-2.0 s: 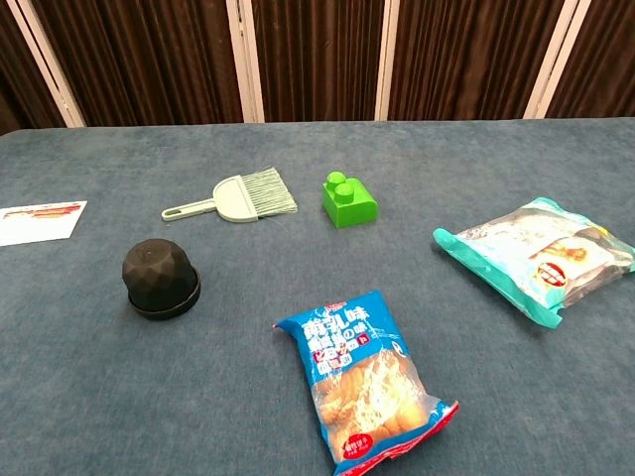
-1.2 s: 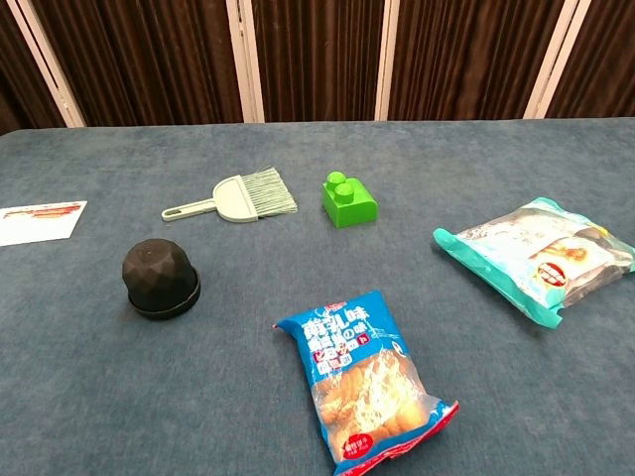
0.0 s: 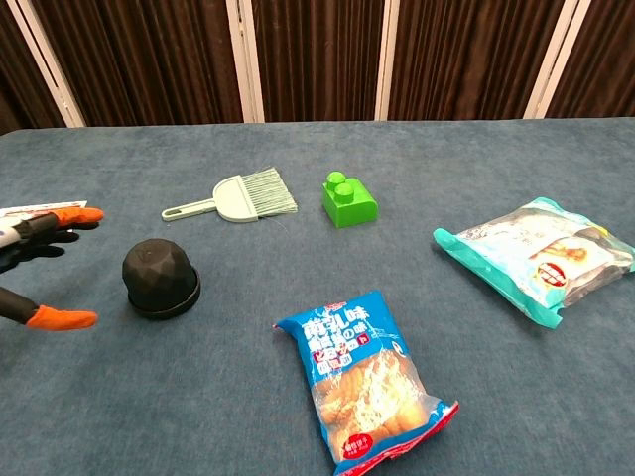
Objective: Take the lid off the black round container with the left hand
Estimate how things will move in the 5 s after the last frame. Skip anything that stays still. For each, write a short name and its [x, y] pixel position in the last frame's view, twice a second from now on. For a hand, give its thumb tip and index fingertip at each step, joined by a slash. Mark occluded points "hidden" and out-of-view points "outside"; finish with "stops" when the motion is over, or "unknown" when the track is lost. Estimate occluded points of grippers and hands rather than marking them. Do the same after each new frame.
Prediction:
black faceted dome lid: [160, 276] [160, 276] [160, 276] [161, 278] [161, 278] [162, 272] [155, 240] [125, 168] [73, 79] [144, 111] [114, 113]
black round container base: [165, 292] [165, 292] [165, 292] [166, 294] [166, 294] [166, 290] [162, 258] [138, 188] [92, 104] [155, 133] [127, 134]
left robot hand: [96, 318]/[102, 214] [145, 324]/[147, 225] [160, 326]/[161, 230] [167, 313]/[167, 229] [165, 328]/[166, 232] [161, 312]/[162, 229] [157, 281]/[156, 196] [129, 214]/[122, 120] [80, 133]/[60, 24] [143, 159]/[131, 60] [113, 160]/[109, 60]

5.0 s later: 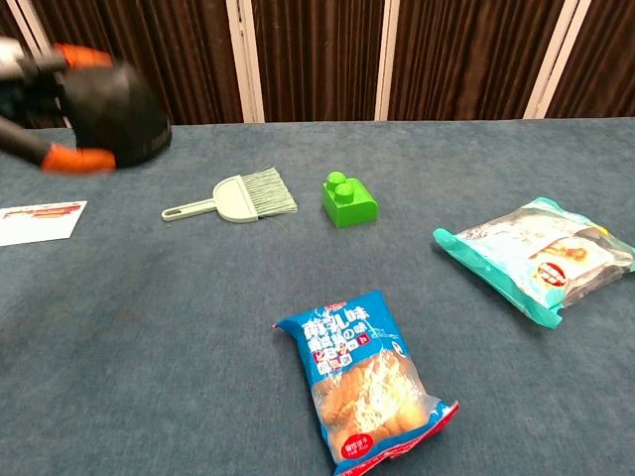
black faceted dome lid: [114, 113] [157, 98] [134, 163] [153, 212] [160, 230] [157, 240] [156, 242] [156, 241] [155, 227] [164, 198] [206, 196]
black round container base: [127, 134] [167, 120] [142, 183] [156, 231] [161, 249] [159, 256] [159, 257] [159, 256] stops
left robot hand: [113, 160]/[109, 60] [156, 146]/[136, 45] [133, 206]/[131, 117] [152, 250]/[152, 174] [157, 267]/[159, 194] [158, 284]/[162, 204] [154, 265]/[153, 185] [156, 252]/[155, 177] [155, 230]/[155, 161] [164, 199]/[162, 128] [208, 197]/[211, 125]

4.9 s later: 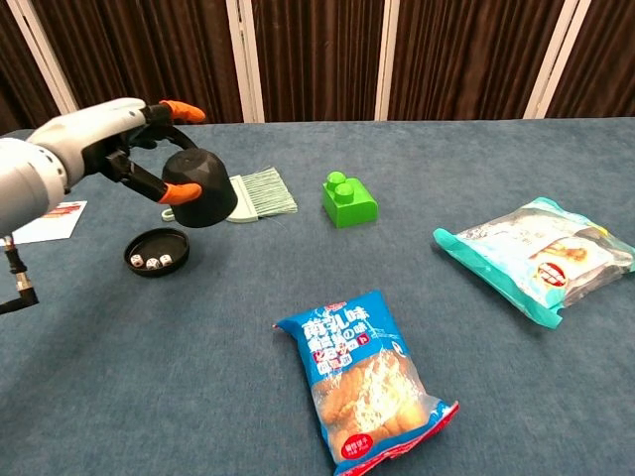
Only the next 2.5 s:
black faceted dome lid: [199, 188] [232, 225] [237, 237] [239, 244] stops
left robot hand: [200, 189]/[204, 116] [236, 226]/[237, 160] [239, 245]/[245, 162] [241, 257]/[249, 164] outside outside

